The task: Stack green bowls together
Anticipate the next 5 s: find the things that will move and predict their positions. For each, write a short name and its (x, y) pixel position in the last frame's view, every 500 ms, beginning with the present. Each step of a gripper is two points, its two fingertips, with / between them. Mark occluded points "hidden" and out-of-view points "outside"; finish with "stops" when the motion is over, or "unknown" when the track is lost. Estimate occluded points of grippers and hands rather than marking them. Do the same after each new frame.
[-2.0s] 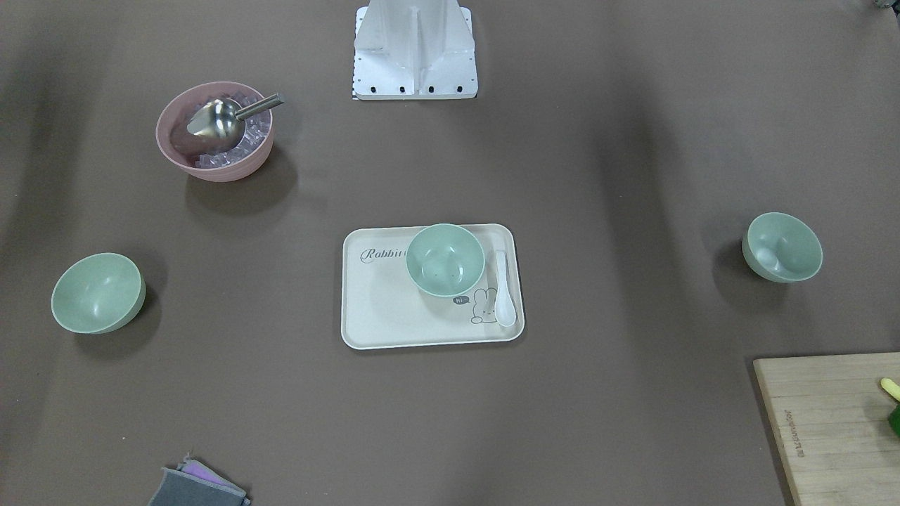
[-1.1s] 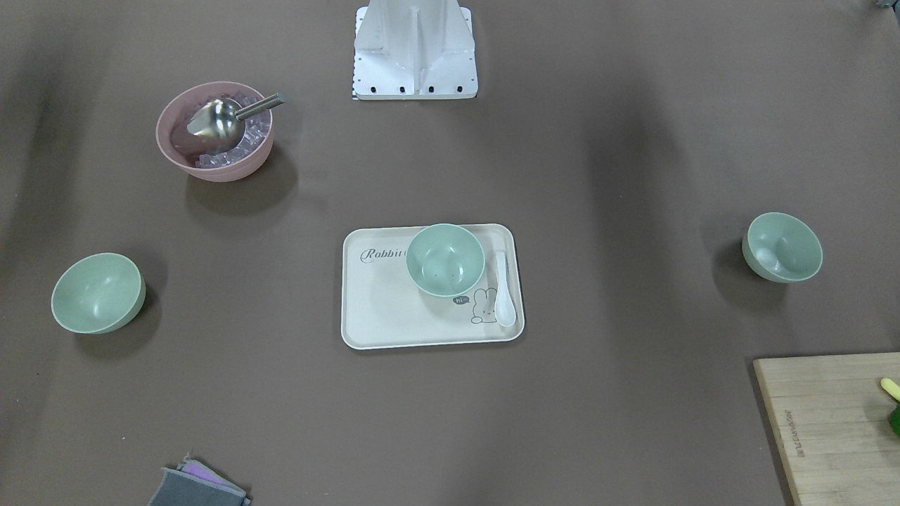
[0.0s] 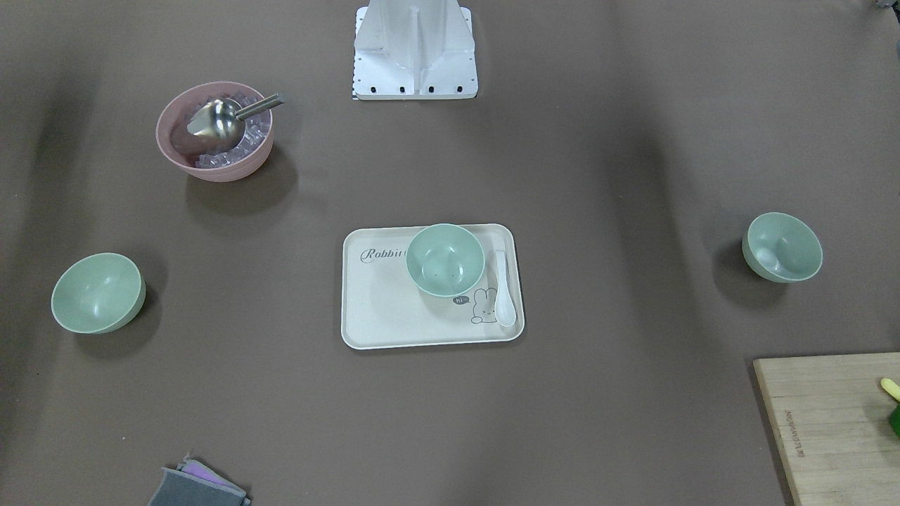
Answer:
green bowl: (782, 247) (782, 247) (782, 247) (782, 247) (782, 247) (754, 235) (660, 231) (555, 228) (450, 225) (451, 240) (452, 253)
robot's left gripper: outside (897, 247)/(843, 233) (864, 265)/(814, 252) (841, 266)/(801, 255) (817, 263)/(813, 261) (791, 252)/(789, 251) (716, 231)/(714, 230) (576, 230)/(574, 230) (491, 235)/(489, 234) (483, 245)/(480, 245) (496, 262)/(493, 262)
robot's right gripper: outside (16, 196)/outside (32, 198)/outside (34, 198)/outside (34, 198)/outside (34, 197)/outside (33, 197)/outside (35, 197)/outside stops

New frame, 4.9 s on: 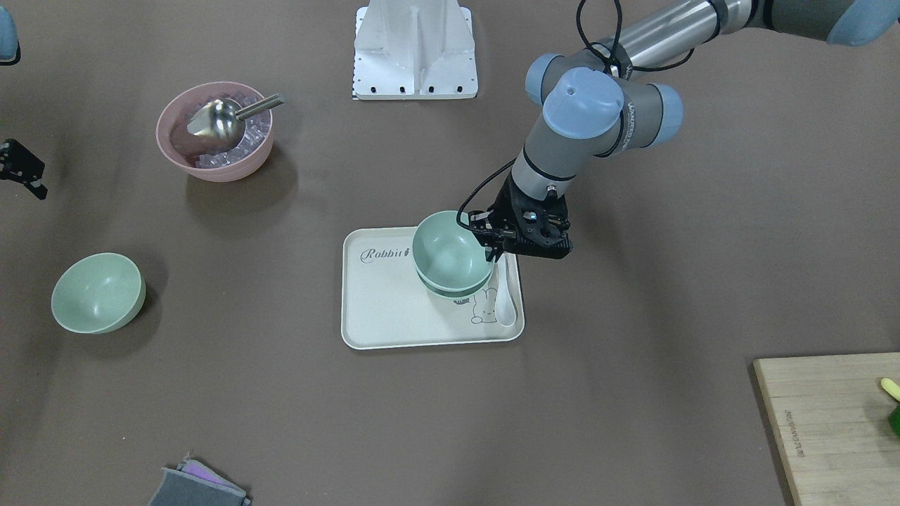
robot's left gripper: (492, 259)/(490, 258) (500, 266)/(497, 266) (497, 264)/(495, 264) (494, 263)/(492, 263) (495, 265)/(493, 264) (495, 265)/(493, 265) (494, 264)/(492, 264) (493, 263)/(491, 263) (500, 263)/(483, 262) (508, 256)/(471, 252) (574, 232)/(522, 224)

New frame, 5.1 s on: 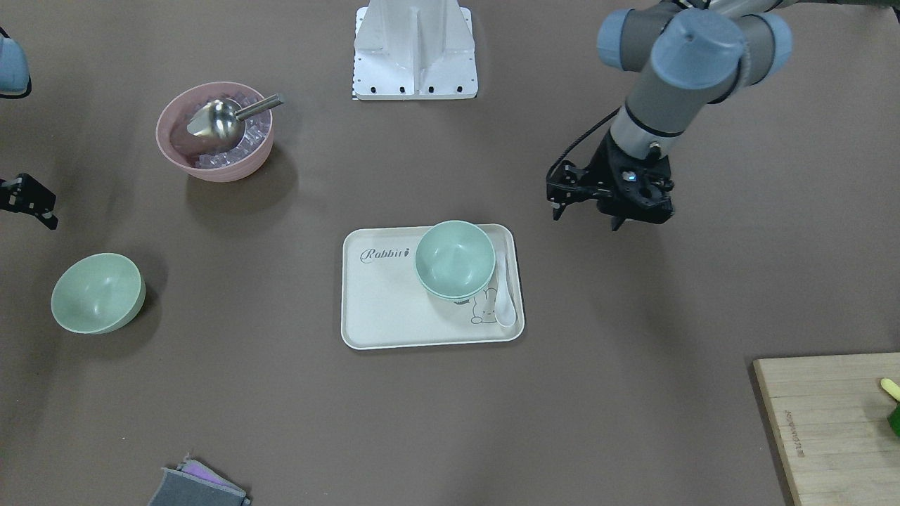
green bowl: (98, 294) (98, 294) (98, 294) (98, 294) (109, 290) (121, 285) (205, 271) (302, 257) (388, 248) (441, 253) (447, 254)
robot's left gripper: (612, 228)/(559, 217) (769, 224)/(714, 207) (797, 220)/(742, 204) (797, 220)/(742, 204) (798, 221)/(743, 204) (798, 221)/(743, 205) (801, 218)/(747, 203) (878, 210)/(822, 203) outside outside outside
robot's right gripper: (52, 228)/outside (69, 276)/(11, 284) (70, 296)/(20, 301) (70, 298)/(41, 300) (72, 296)/(54, 298) (79, 291)/(76, 292) (155, 284)/(152, 284) (269, 259)/(266, 259) (355, 236)/(353, 235) (402, 244)/(399, 243) (412, 248)/(409, 248)

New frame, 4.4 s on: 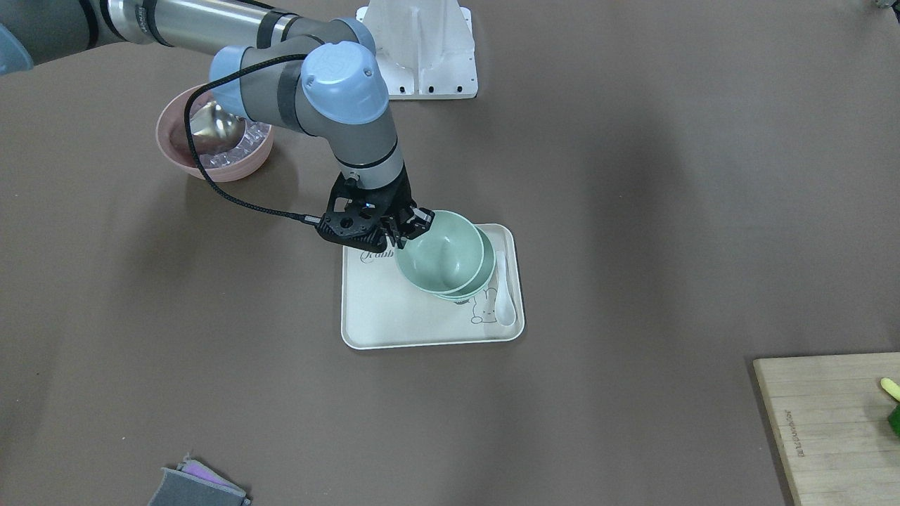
green bowl: (440, 253) (447, 253) (453, 254) stops
robot's right gripper: (399, 244)/(396, 243) (410, 247)/(408, 247) (418, 247)/(415, 247) (419, 247)/(417, 246) (417, 250)/(414, 249) (428, 253)/(408, 250) (432, 258)/(381, 252) (319, 264)/(260, 264) (138, 248)/(68, 254) outside outside

